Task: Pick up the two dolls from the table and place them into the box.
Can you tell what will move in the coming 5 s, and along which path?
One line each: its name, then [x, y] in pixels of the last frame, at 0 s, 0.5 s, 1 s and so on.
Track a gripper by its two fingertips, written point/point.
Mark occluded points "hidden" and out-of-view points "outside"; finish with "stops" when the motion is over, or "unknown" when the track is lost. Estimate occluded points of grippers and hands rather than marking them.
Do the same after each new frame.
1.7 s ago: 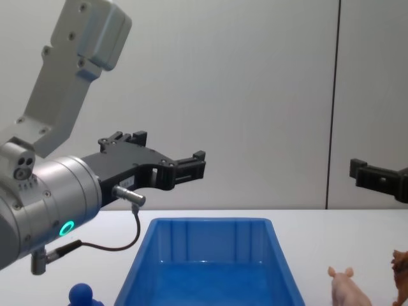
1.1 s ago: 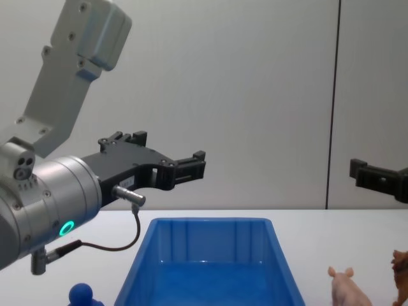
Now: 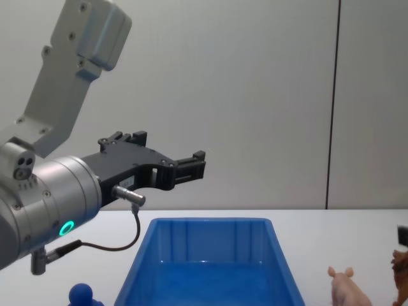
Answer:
brown toy lion: [407, 284] [407, 284] [407, 284] [407, 279] [394, 241] [370, 178] [291, 168] [243, 263] [233, 287] [231, 288] [229, 288]
right gripper: [402, 235]/[407, 224] [404, 269]/[407, 258] [407, 297]/[407, 287] [407, 292]/[407, 285] [396, 250]/[403, 244] [373, 184]/[393, 178] [294, 172]/[313, 168] [236, 190]/[266, 184] [253, 212]/[290, 204] [288, 233]/[330, 223] [322, 253]/[371, 242]

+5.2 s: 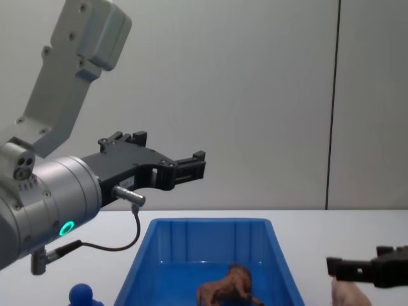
brown toy lion: [229, 288] [229, 288] [229, 288] [229, 288] [229, 288] [229, 288] [223, 286] stops
pink toy pig: [349, 296] [349, 296] [344, 296] [343, 260] [318, 206] [255, 242] hidden hidden hidden hidden hidden
left gripper: [141, 138]/[200, 159] [141, 138]/[200, 159] [141, 138]/[200, 159] [141, 138]/[200, 159] [141, 138]/[200, 159] [141, 138]/[200, 159] [141, 138]/[200, 159] [141, 138]/[199, 159] [132, 141]/[191, 163] [91, 157]/[152, 181] [45, 212]/[107, 239]
right gripper: [331, 266]/[381, 254] [333, 295]/[379, 286] [336, 305]/[360, 303] [335, 270]/[357, 265] [310, 214]/[331, 209] [248, 201]/[274, 196] [227, 206]/[268, 197] [267, 196]/[310, 186] [310, 193]/[354, 180] [325, 192]/[369, 178] [329, 192]/[373, 177]

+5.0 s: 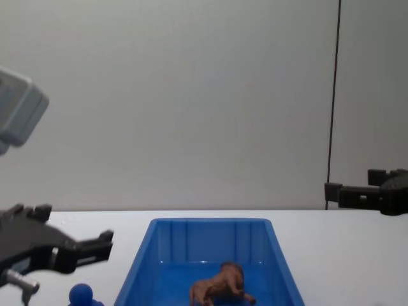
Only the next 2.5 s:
blue toy figure: [84, 303] [84, 303] [84, 303] [85, 303] [84, 289] [97, 228]
left gripper: [45, 212]/[107, 239] [40, 261]/[101, 287] [51, 283]/[106, 305] [66, 294]/[101, 305] [71, 280]/[101, 295] [87, 219]/[114, 234]

